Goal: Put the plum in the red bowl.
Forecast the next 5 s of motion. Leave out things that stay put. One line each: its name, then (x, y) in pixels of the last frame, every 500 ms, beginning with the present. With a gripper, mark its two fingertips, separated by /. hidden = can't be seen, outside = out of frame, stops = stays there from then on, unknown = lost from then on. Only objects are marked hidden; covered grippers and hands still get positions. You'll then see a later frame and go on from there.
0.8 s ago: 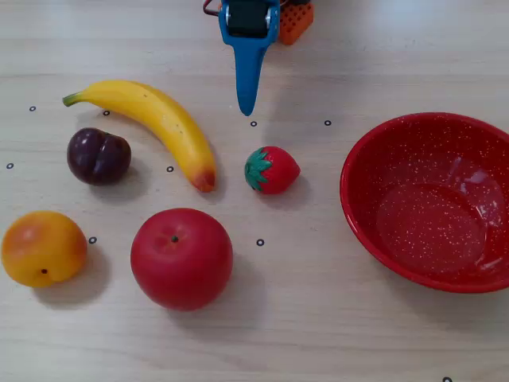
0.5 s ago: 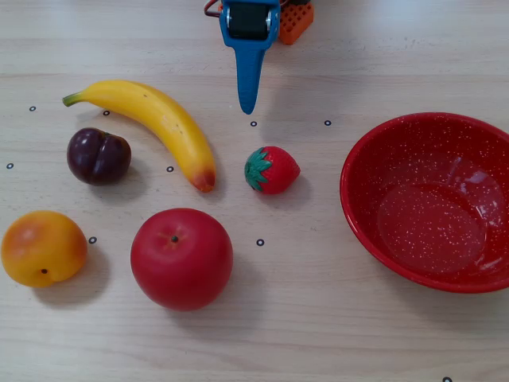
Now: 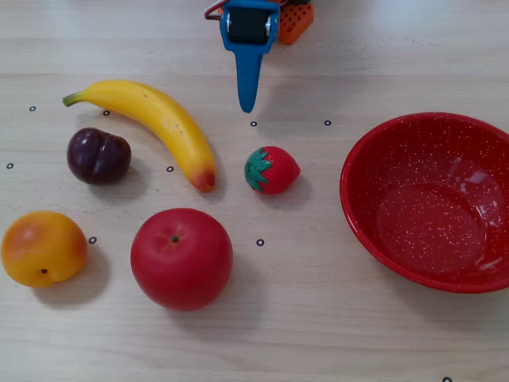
dark purple plum: (99, 157) (99, 157) (99, 157) (99, 157) (99, 157) (99, 157) (99, 156) (98, 153) (98, 150) (74, 131) (165, 103)
blue gripper: (247, 111)/(248, 105) (219, 76)/(222, 73) (143, 110)/(167, 78) (80, 145)/(118, 88) (78, 180)/(109, 113) (89, 192)/(110, 123) (91, 190)/(107, 124) (94, 188)/(106, 126) (98, 187)/(104, 129) (69, 169)/(85, 110) (169, 144)/(167, 91)

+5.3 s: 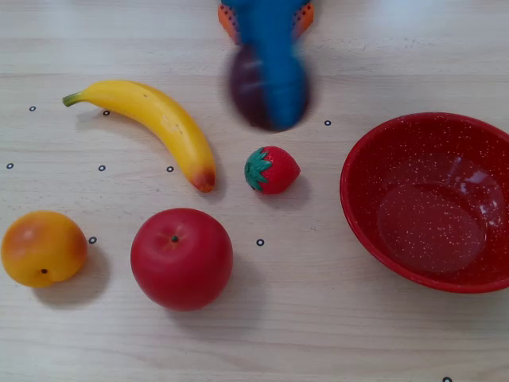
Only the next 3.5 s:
dark purple plum: (268, 86) (457, 88) (437, 154) (400, 197) (398, 197) (399, 195) (398, 198) (402, 189)
blue gripper: (283, 127)/(258, 82) (496, 123)/(426, 73) (465, 195)/(411, 135) (480, 194)/(426, 147) (414, 84)/(408, 80) outside (252, 38)/(253, 35) (253, 93)/(254, 89)

